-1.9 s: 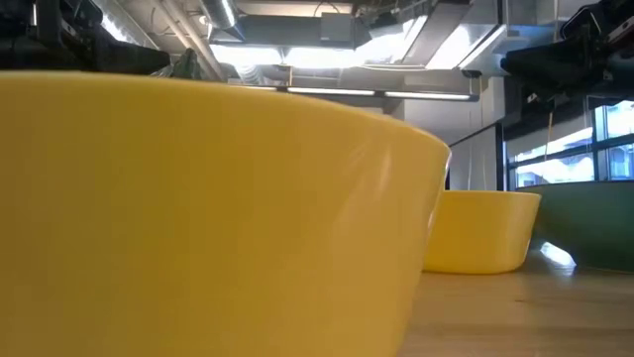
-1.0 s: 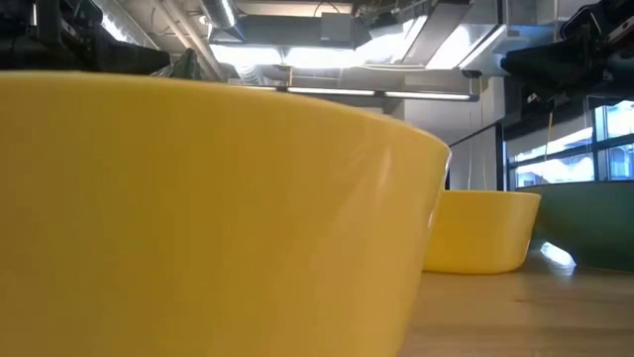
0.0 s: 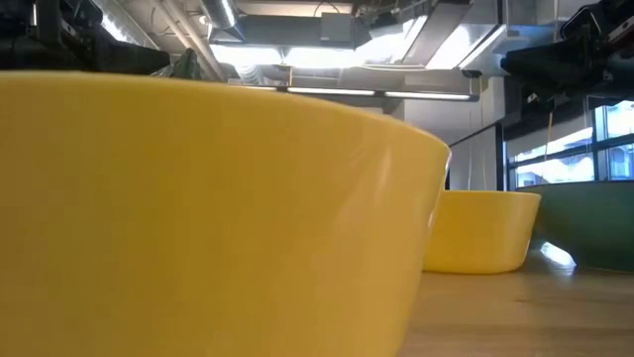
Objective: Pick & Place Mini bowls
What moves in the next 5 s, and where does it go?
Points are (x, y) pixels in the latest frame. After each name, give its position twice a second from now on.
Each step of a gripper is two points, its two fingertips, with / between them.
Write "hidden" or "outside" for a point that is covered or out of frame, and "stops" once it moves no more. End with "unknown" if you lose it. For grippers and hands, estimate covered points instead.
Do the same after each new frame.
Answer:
robot's left gripper: (169, 57)/(168, 57) (169, 57)/(168, 57) (169, 58)/(168, 57) (164, 27)/(164, 26) outside outside (171, 71)/(171, 71) (159, 100)/(160, 99) (163, 128)/(154, 131) (162, 157)/(149, 159) (165, 175)/(151, 177)
robot's right gripper: (505, 50)/(500, 55) (505, 50)/(500, 55) (503, 51)/(499, 55) (499, 45)/(496, 49) (495, 51)/(494, 52) (496, 50)/(495, 51) (496, 48)/(495, 51) (508, 23)/(507, 25) (515, 11)/(512, 13) stops

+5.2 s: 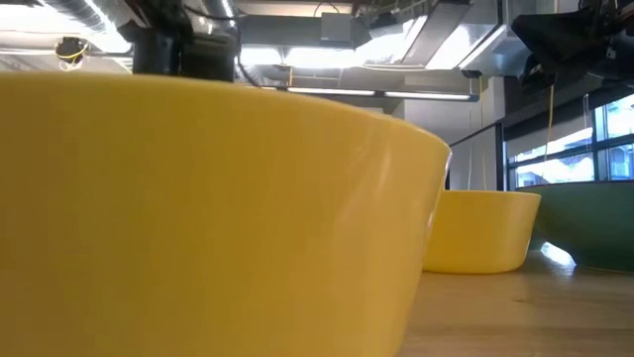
green mini bowl with spotted pattern: hidden hidden hidden hidden hidden (265, 19) (321, 9) (345, 14) (345, 69) hidden hidden
robot's left gripper: (158, 187)/(143, 189) (146, 205)/(129, 209) (139, 204)/(137, 204) (151, 171)/(151, 171) (195, 88)/(195, 88) (261, 6)/(261, 6) outside (329, 10)/(330, 11) (328, 59)/(328, 59) (313, 139)/(313, 139) (309, 149)/(309, 149)
robot's right gripper: (514, 12)/(511, 15) (514, 12)/(511, 15) (514, 12)/(511, 15) (514, 12)/(511, 16) (514, 14)/(511, 17) (514, 13)/(511, 16) (514, 13)/(511, 16) (514, 13)/(511, 16) (513, 14)/(510, 17) (509, 20)/(506, 23) (507, 24)/(504, 26)

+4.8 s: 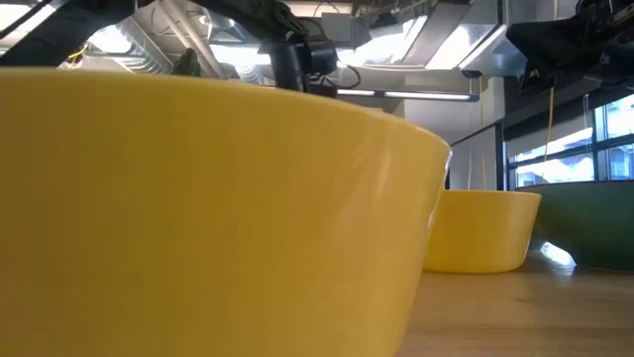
robot's left gripper: (309, 147)/(309, 147) (307, 150)/(307, 150) (297, 161)/(297, 161) (298, 169)/(298, 169) (298, 175)/(298, 176) (296, 175)/(297, 179) (308, 146)/(309, 152) (275, 24)/(277, 24) (229, 17)/(229, 17) (206, 48)/(206, 48) (185, 38)/(185, 38)
robot's right gripper: (508, 22)/(505, 24) (507, 24)/(504, 26) (506, 26)/(504, 28) (506, 29)/(503, 31) (506, 30)/(503, 33) (506, 30)/(503, 33) (505, 30)/(503, 33) (504, 44)/(501, 47) stops

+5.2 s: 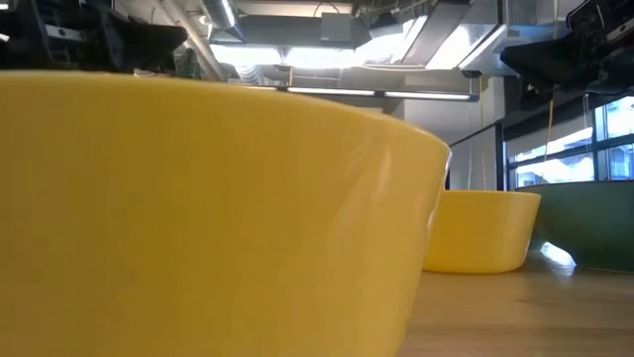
robot's left gripper: (182, 30)/(182, 30) (165, 5)/(165, 5) (154, 16)/(154, 16) (155, 12)/(155, 12) outside outside outside (172, 2)/(172, 2) stops
robot's right gripper: (502, 46)/(500, 48) (502, 46)/(500, 49) (502, 46)/(500, 49) (502, 48)/(500, 51) outside (436, 21)/(435, 23) (458, 131)/(447, 130) (465, 156)/(457, 158) (493, 189)/(484, 190) (491, 197)/(483, 198) (492, 196)/(484, 198)

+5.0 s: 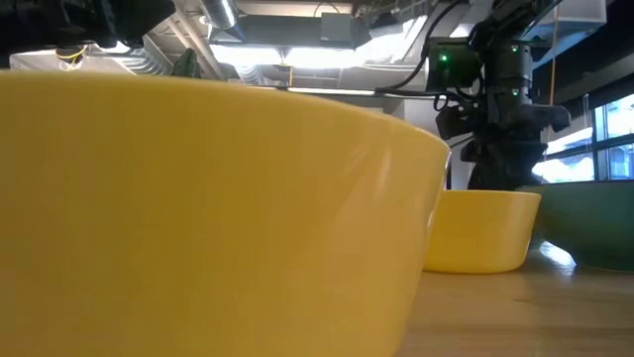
robot's right gripper: (492, 196)/(484, 198) (487, 196)/(486, 196) (468, 192)/(468, 192) (474, 192)/(472, 193) (470, 191)/(461, 194) (474, 209)/(465, 208) (454, 185)/(454, 185) (392, 93)/(392, 93) (413, 120)/(414, 120) (414, 171)/(414, 171) (415, 174)/(416, 174)

